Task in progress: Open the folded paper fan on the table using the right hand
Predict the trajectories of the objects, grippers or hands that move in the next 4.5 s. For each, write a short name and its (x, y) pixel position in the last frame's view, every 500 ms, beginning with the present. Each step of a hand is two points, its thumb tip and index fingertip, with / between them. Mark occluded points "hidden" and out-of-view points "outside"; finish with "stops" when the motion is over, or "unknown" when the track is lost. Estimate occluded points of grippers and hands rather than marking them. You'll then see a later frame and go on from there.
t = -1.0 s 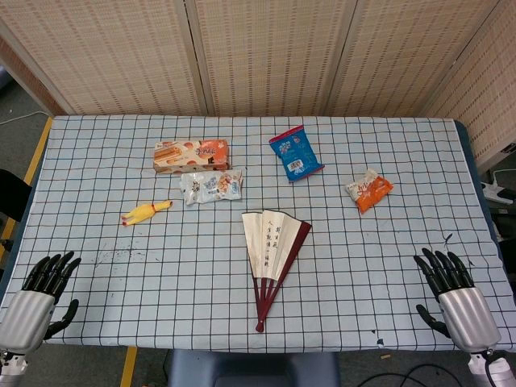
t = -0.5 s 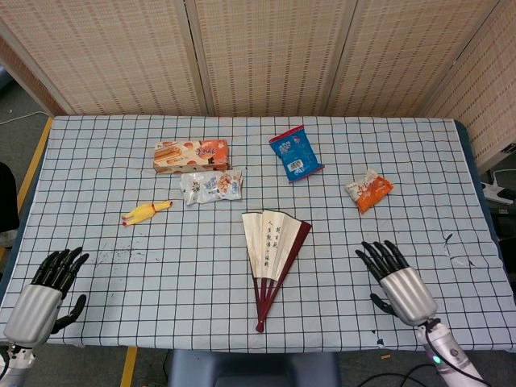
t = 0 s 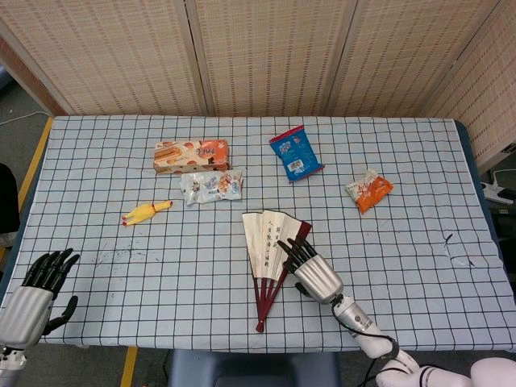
folding paper fan with dark red ribs: (272, 255) (272, 255) (264, 252) (238, 252) (213, 249) (204, 246) (205, 242) (216, 234) (225, 251) (254, 264)
left robot hand: (75, 298)/(79, 256) (73, 296)/(77, 254) (77, 294)/(81, 256) (101, 291)/(111, 257) (154, 291)/(164, 235) (188, 270)/(191, 238) (170, 257)/(174, 241) (135, 249)/(139, 234) (130, 269)/(132, 234) (119, 280)/(122, 243)
right robot hand: (297, 285)/(285, 265) (284, 278)/(273, 260) (272, 273)/(263, 256) (243, 264)/(237, 249) (212, 256)/(209, 245) (207, 252)/(205, 242) (216, 247)/(215, 237) (253, 246)/(250, 235) (277, 273)/(261, 257) (316, 290)/(297, 266)

